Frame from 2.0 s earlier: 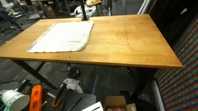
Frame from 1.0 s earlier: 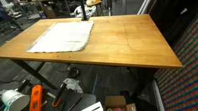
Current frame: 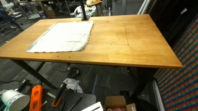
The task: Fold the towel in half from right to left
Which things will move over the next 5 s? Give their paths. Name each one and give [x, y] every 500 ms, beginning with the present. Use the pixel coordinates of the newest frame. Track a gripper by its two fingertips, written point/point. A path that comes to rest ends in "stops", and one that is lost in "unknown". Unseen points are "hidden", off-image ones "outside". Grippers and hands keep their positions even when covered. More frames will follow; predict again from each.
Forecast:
gripper: [57, 2]/[32, 1] [57, 2]/[32, 1] [56, 11]/[31, 10] [59, 24]/[36, 22] [71, 27]/[54, 25] [79, 33]/[63, 30] [84, 36]/[71, 32] [90, 39]/[77, 35] [87, 44]/[73, 40] [86, 45]/[73, 42] [86, 47]/[73, 45]

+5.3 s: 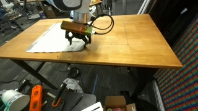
white towel: [64, 37] [64, 37] [63, 36] [62, 36] [60, 36] [58, 36] [56, 36] [55, 36] [54, 36] stops
gripper: [85, 48]/[72, 45] [80, 49]/[74, 48] [78, 48]/[77, 48] [76, 43]/[75, 43] [68, 40]/[67, 41] [56, 37]/[55, 37] [48, 37]/[47, 37] [41, 40]/[40, 40] [38, 40]/[37, 41] [36, 42]/[36, 42] [36, 45]/[35, 46]

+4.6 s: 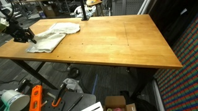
gripper: [36, 42]/[36, 43] [35, 46]/[34, 46] [30, 47]/[30, 48] [33, 44]/[28, 48] [39, 41]/[30, 47] [34, 41]/[22, 47] [28, 38]/[12, 42] [36, 40]/[20, 43] [41, 44]/[26, 46] [46, 48]/[32, 49] [49, 49]/[35, 49]

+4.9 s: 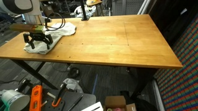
gripper: [49, 49]/[35, 49] [52, 49]/[38, 49] [54, 48]/[41, 48] [55, 47]/[42, 47] [57, 38]/[43, 38] [57, 29]/[45, 29] [63, 26]/[51, 26] [70, 26]/[59, 25] [76, 28]/[66, 27] [79, 30]/[68, 28] [79, 31]/[69, 29]

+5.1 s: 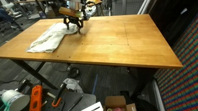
white towel: [53, 36] [53, 36] [52, 36] [52, 36] [51, 36] [50, 36] [49, 36] [48, 36] [48, 36] [48, 34] [49, 32]
gripper: [79, 32]/[69, 30] [76, 33]/[72, 32] [74, 32]/[73, 32] [69, 25]/[69, 25] [58, 22]/[57, 22] [44, 22]/[44, 22] [36, 23]/[35, 24] [31, 19]/[31, 19] [33, 19]/[32, 19] [38, 10]/[37, 10] [43, 7]/[42, 7]

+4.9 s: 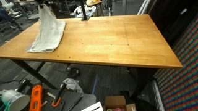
white towel: [49, 32] [50, 31] [51, 35] [51, 35] [50, 36] stops
gripper: [42, 8]/[42, 8] [45, 5]/[44, 5] [43, 13]/[42, 13] [40, 17]/[40, 17] [44, 18]/[44, 17] [45, 19]/[44, 19] [43, 17]/[35, 15] [40, 22]/[26, 19] [34, 36]/[19, 34] [40, 42]/[27, 43] [42, 44]/[31, 46]

